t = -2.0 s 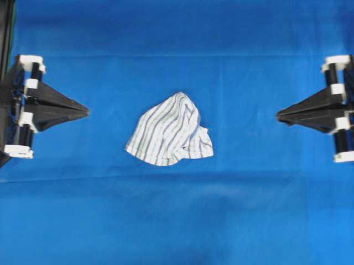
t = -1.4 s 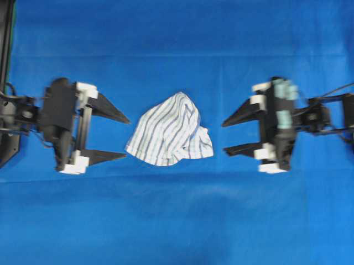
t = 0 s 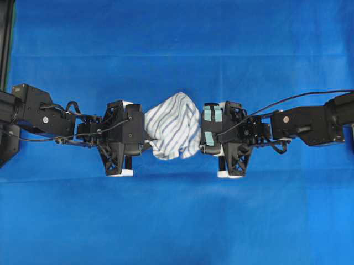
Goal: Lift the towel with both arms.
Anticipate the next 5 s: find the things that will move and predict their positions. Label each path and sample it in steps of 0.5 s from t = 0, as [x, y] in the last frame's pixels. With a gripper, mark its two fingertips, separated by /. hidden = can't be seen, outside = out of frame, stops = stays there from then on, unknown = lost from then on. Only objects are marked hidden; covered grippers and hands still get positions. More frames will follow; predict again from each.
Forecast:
blue-striped white towel: [173, 129] [181, 124] [188, 101] [187, 89] [190, 96] [197, 118] [201, 131] [201, 131] [200, 131] [199, 130] [195, 125]
robot's left gripper: [150, 147]/[150, 152] [156, 136]/[156, 140] [149, 112]/[149, 118] [143, 89]/[142, 95] [143, 64]/[142, 111] [141, 72]/[139, 123] [161, 105]/[160, 147] [172, 122]/[171, 157] [172, 126]/[172, 160] [169, 141]/[169, 146] [166, 131]/[165, 134]
robot's right gripper: [201, 154]/[201, 143] [207, 143]/[207, 131] [231, 112]/[231, 96] [236, 104]/[235, 86] [235, 121]/[233, 69] [230, 126]/[229, 76] [221, 169]/[218, 129] [215, 191]/[210, 156] [212, 191]/[208, 158] [210, 176]/[209, 164] [205, 165]/[205, 152]

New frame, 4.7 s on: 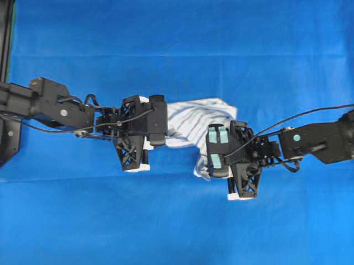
blue-striped white towel: [199, 129] [193, 121] [189, 116] [191, 124] [194, 132] [194, 134] [194, 134] [194, 133] [193, 133] [192, 133] [187, 130]
robot's left gripper: [168, 141]/[168, 144] [156, 113]/[156, 116] [120, 64]/[121, 69] [114, 57]/[114, 63] [109, 28]/[109, 88] [115, 37]/[114, 94] [145, 83]/[143, 129] [154, 107]/[154, 144] [156, 117]/[156, 150] [154, 132]/[154, 135] [152, 124]/[152, 127]
robot's right gripper: [209, 176]/[208, 164] [207, 145]/[206, 130] [222, 103]/[222, 84] [226, 93]/[226, 73] [226, 112]/[226, 52] [225, 112]/[227, 56] [221, 148]/[223, 105] [222, 182]/[222, 146] [220, 186]/[221, 153] [219, 168]/[219, 159] [213, 158]/[214, 147]

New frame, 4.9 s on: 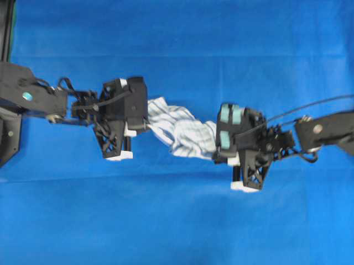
blue-striped white towel: [190, 132] [177, 121] [171, 103] [169, 94] [171, 98] [177, 117] [180, 128] [180, 128] [180, 128] [182, 126] [184, 124]
robot's left gripper: [153, 126]/[153, 130] [142, 109]/[142, 113] [118, 83]/[117, 88] [102, 63]/[102, 69] [98, 43]/[96, 79] [103, 43]/[100, 102] [130, 95]/[126, 141] [145, 129]/[140, 168] [148, 139]/[144, 172] [144, 152]/[143, 157] [140, 142]/[140, 147]
robot's right gripper: [214, 163]/[215, 152] [221, 133]/[222, 120] [243, 94]/[244, 77] [253, 78]/[255, 59] [252, 86]/[255, 52] [245, 101]/[252, 44] [227, 139]/[233, 95] [216, 169]/[218, 132] [211, 173]/[212, 140] [210, 154]/[211, 144] [210, 141]/[211, 129]

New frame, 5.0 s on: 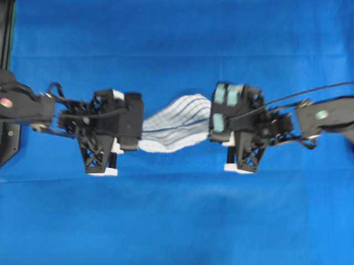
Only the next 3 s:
blue-striped white towel: [184, 125] [178, 106] [171, 79] [174, 77] [184, 99] [188, 111] [188, 111]
robot's left gripper: [141, 142]/[140, 147] [124, 94]/[124, 100] [103, 60]/[103, 67] [104, 52]/[104, 60] [92, 14]/[90, 79] [118, 48]/[117, 101] [129, 73]/[128, 118]
robot's right gripper: [209, 141]/[211, 130] [222, 99]/[224, 84] [232, 67]/[234, 47] [233, 63]/[236, 44] [231, 72]/[242, 11] [220, 94]/[230, 40] [217, 121]/[225, 77]

